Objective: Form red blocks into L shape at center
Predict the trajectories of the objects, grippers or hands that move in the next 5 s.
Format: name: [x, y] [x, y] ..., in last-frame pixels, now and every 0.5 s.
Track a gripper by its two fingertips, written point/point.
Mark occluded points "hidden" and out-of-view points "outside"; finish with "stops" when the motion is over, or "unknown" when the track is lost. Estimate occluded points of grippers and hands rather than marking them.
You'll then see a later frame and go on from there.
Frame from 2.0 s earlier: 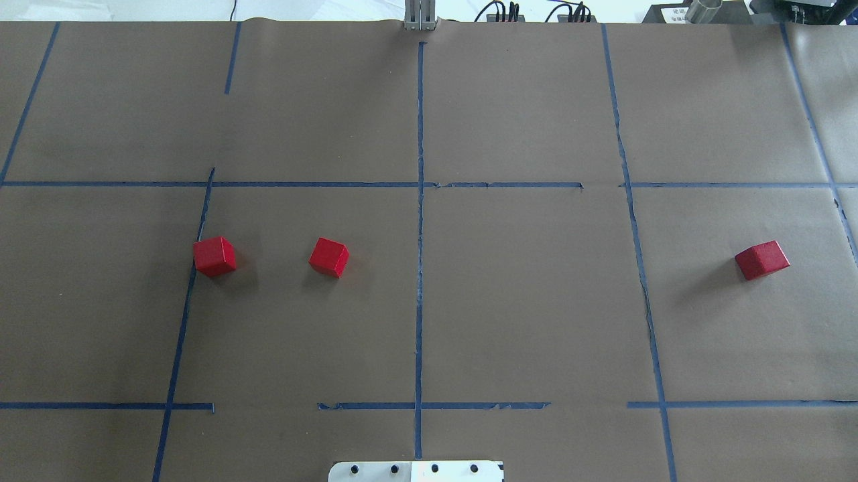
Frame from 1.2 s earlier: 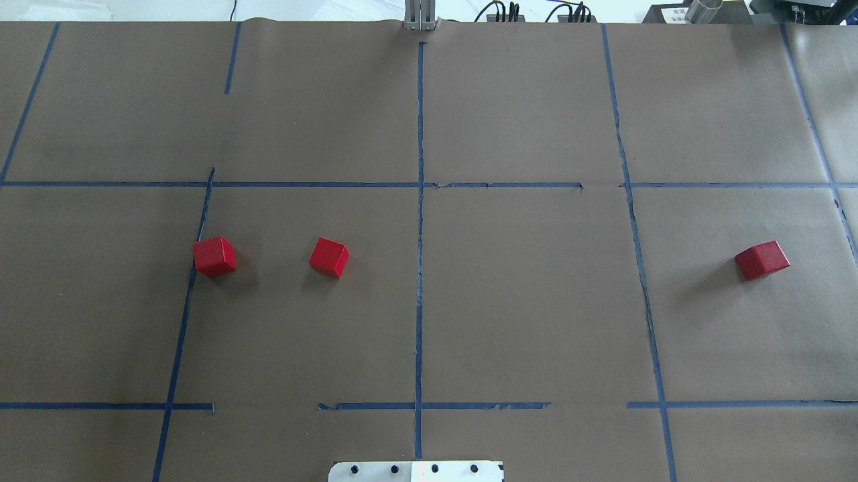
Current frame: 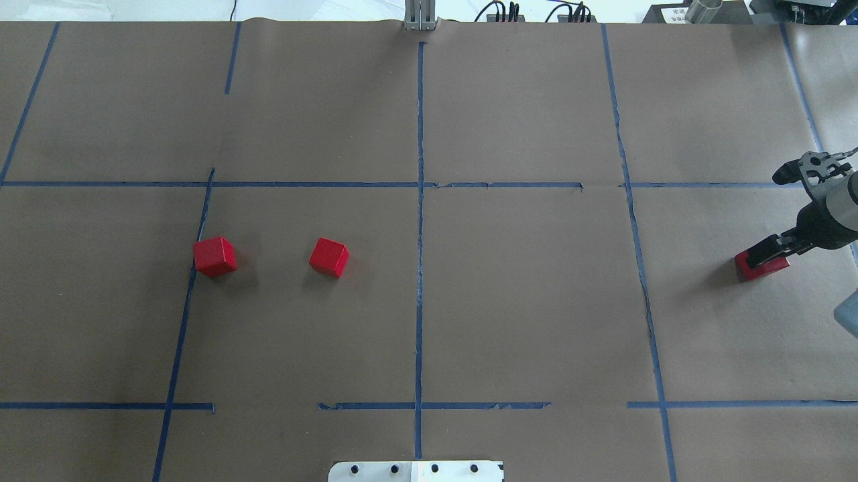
red cube: [761, 260] [760, 260] [747, 252] [634, 236] [510, 251] [448, 272] [424, 282] stops
robot's right gripper: [747, 266]/[790, 253] [742, 277]/[784, 263] [727, 264]/[754, 255] [615, 241]/[642, 237] [472, 258]/[502, 259] [413, 280]/[443, 281] [408, 289]/[437, 290] [405, 292]/[434, 292] [405, 294]/[434, 294] [398, 292]/[437, 292] [388, 248]/[440, 250]

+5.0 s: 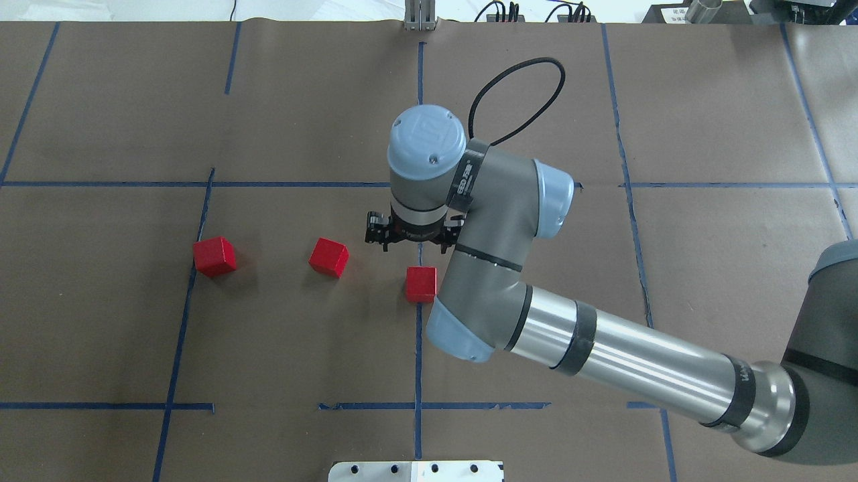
red cube: [328, 257] [328, 257] [328, 257] [328, 257] [328, 257] [328, 257] [328, 257] [328, 257] [347, 250] [375, 238] [402, 227]
robot's left gripper: outside outside outside outside [2, 151]/[46, 172] [203, 199]/[251, 212] [296, 237]/[345, 243] [307, 250]/[355, 256] [317, 258]/[354, 263] [338, 245]/[366, 247] [390, 227]/[418, 224]
robot's right gripper: [388, 248]/[440, 250] [478, 159]/[530, 160] [653, 119]/[700, 110] [830, 191]/outside outside outside outside stops

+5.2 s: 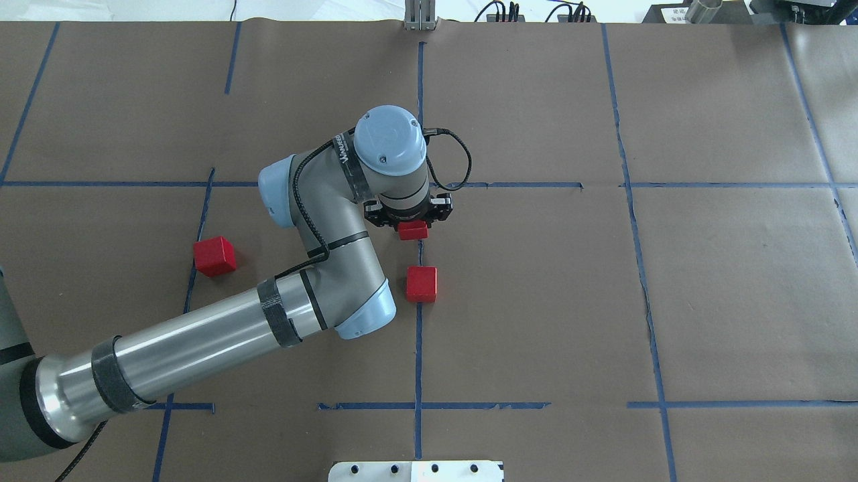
red cube: [412, 224] [416, 234] [420, 245] [421, 251] stops
robot's left gripper: [399, 228]/[427, 226] [404, 242]/[433, 240] [406, 248]/[434, 247] [407, 253]/[435, 252] [408, 258]/[436, 258] [409, 263]/[437, 262] [408, 264]/[437, 263] [401, 258]/[448, 257] [356, 234]/[409, 236] [241, 222]/[298, 222] [181, 230]/[237, 227]

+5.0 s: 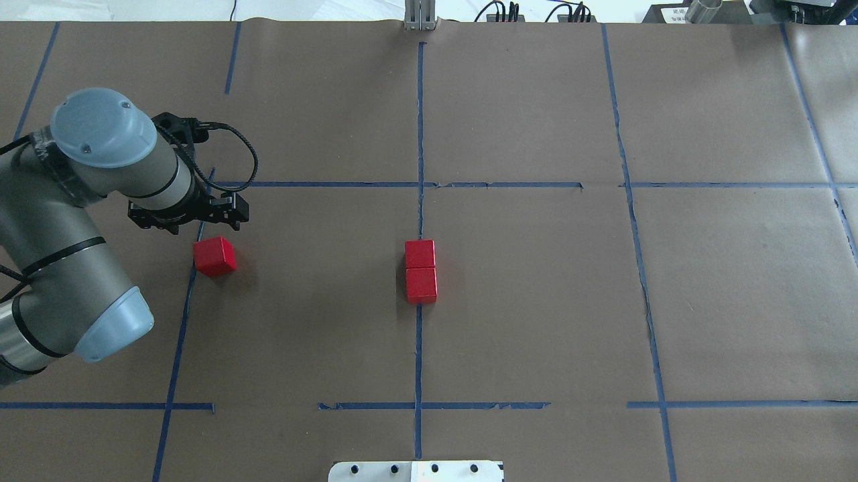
red cube: [214, 256] [214, 256] [214, 256] [215, 256] [217, 256] [219, 257] [229, 252] [273, 242] [327, 245] [363, 255] [386, 257]
robot's left gripper: [181, 230]/[237, 227] [173, 237]/[227, 230] [183, 238]/[234, 229] [180, 249]/[230, 240] [185, 260]/[235, 252] [194, 265]/[236, 257] [218, 260]/[246, 252] [264, 243]/[286, 222] [320, 264]/[330, 237] [371, 273]/[375, 245] [388, 275]/[390, 248]

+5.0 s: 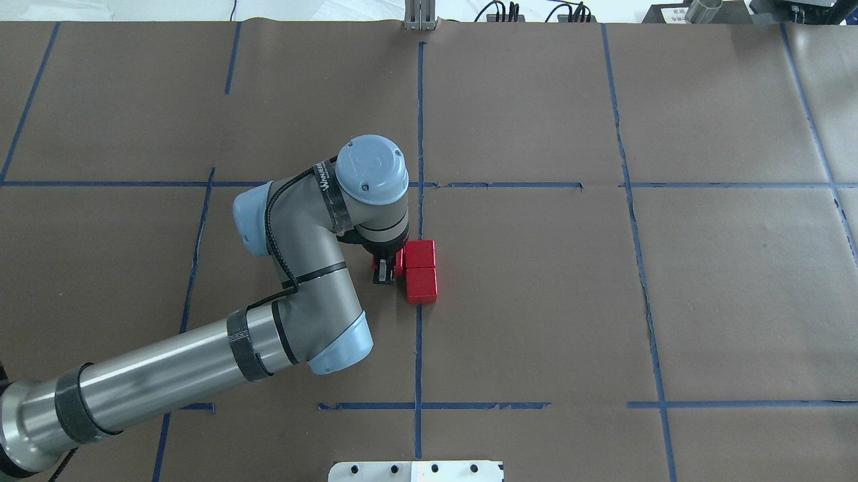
robot's left gripper: [388, 275]/[390, 248] [389, 277]/[391, 250] [389, 277]/[391, 250] [389, 274]/[390, 247] [389, 273]/[390, 246] [388, 274]/[389, 247] [390, 274]/[391, 246] [391, 274]/[393, 246] [390, 280]/[395, 236] [378, 274]/[389, 225] [271, 276]/[313, 234]

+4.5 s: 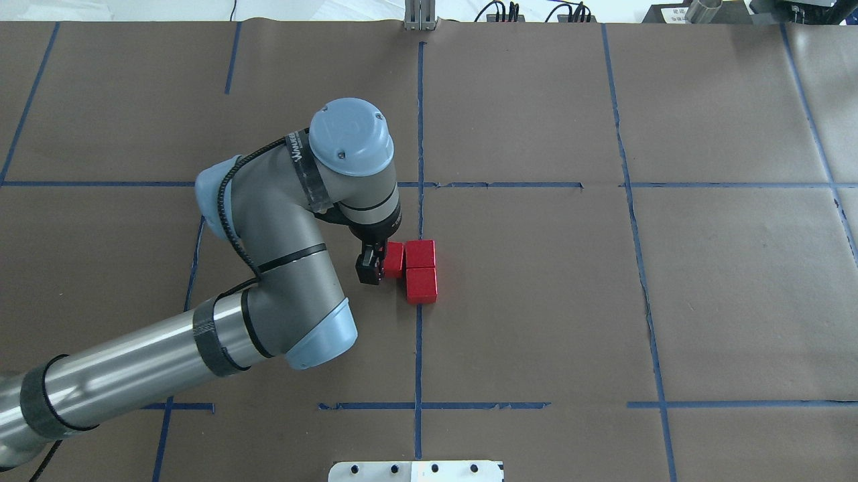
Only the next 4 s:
robot's left gripper: [378, 274]/[389, 225] [271, 276]/[313, 234] [122, 233]/[183, 222] outside outside outside stops

